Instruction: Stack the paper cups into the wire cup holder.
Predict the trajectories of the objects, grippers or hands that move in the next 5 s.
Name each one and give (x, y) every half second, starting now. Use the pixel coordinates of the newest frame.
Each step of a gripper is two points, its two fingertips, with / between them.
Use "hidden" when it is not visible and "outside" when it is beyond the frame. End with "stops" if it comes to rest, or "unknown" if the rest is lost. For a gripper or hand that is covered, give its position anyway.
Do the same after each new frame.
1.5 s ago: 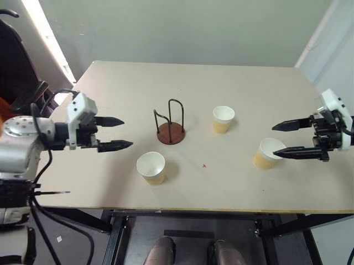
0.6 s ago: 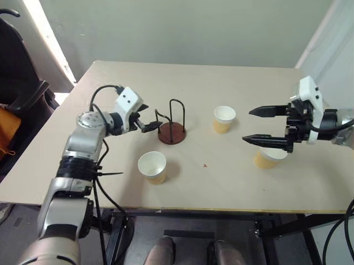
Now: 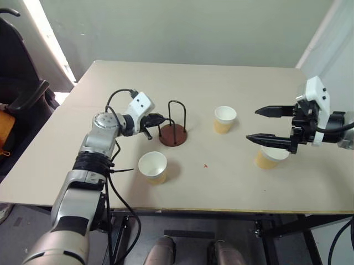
wire cup holder with wooden base: (172, 126) (187, 144) (203, 161) (210, 168) (209, 168) (208, 168) (205, 168) stops
yellow paper cup: (270, 153) (272, 154) (275, 155) (276, 155) (275, 155) (274, 155) (264, 150) (224, 137) (212, 143) (204, 165) (205, 162)
left gripper: (164, 116)/(165, 119) (182, 130)/(183, 133) (200, 144)/(200, 147) (207, 142)/(204, 159) (197, 132)/(193, 159) (182, 124)/(179, 156) (172, 117)/(172, 149) (165, 122)/(166, 154) (167, 124)/(168, 156) (169, 121)/(172, 152) (175, 102)/(186, 127)
right gripper: (254, 112)/(246, 136) (256, 128)/(250, 154) (257, 144)/(254, 171) (262, 148)/(258, 174) (271, 148)/(266, 170) (271, 153)/(265, 169) (266, 149)/(259, 158) (231, 138)/(225, 150) (215, 141)/(214, 151) (208, 137)/(214, 152) (217, 103)/(215, 122)

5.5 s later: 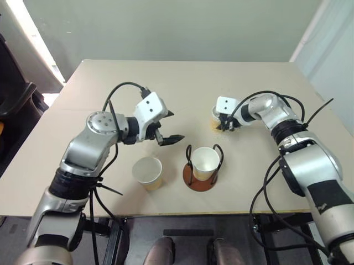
wire cup holder with wooden base: (202, 169) (202, 169) (199, 167) (198, 167) (198, 167) (198, 167) (198, 167) (198, 167) (198, 167) (202, 166) (216, 162)
yellow paper cup: (205, 163) (205, 163) (201, 162) (200, 162) (200, 162) (200, 162) (200, 162) (200, 162) (200, 162) (205, 162) (217, 158)
yellow paper cup: (221, 118) (225, 107) (215, 130) (209, 138) (205, 145) (200, 157) (200, 157) (200, 157) (200, 157) (205, 157) (218, 153)
yellow paper cup: (148, 173) (148, 173) (146, 171) (146, 171) (146, 171) (146, 171) (144, 171) (144, 172) (144, 157) (189, 138) (205, 127)
left gripper: (174, 114)/(185, 136) (171, 116)/(180, 141) (165, 132)/(167, 161) (166, 137)/(167, 166) (166, 139)/(168, 167) (163, 140)/(164, 169) (148, 164)/(137, 195) (154, 173)/(149, 189) (147, 164)/(148, 170) (186, 142)/(189, 153) (201, 132)/(203, 142)
right gripper: (219, 116)/(216, 128) (227, 106)/(220, 116) (221, 131)/(216, 146) (215, 141)/(211, 154) (210, 144)/(212, 157) (199, 137)/(219, 164) (206, 146)/(215, 176) (219, 137)/(221, 166) (230, 137)/(232, 167) (252, 135)/(251, 163) (260, 140)/(255, 166)

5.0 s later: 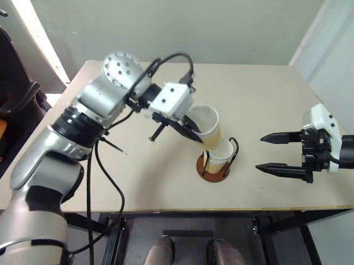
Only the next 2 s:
yellow paper cup: (205, 127) (220, 128) (221, 138) (221, 150) (220, 150)
left gripper: (201, 132)/(203, 142) (216, 133)/(218, 142) (216, 141)/(216, 150) (225, 138)/(213, 153) (147, 125)/(147, 141)
right gripper: (260, 140)/(255, 166) (260, 142)/(254, 168) (263, 142)/(256, 169) (261, 142)/(253, 168) (256, 131)/(251, 153)

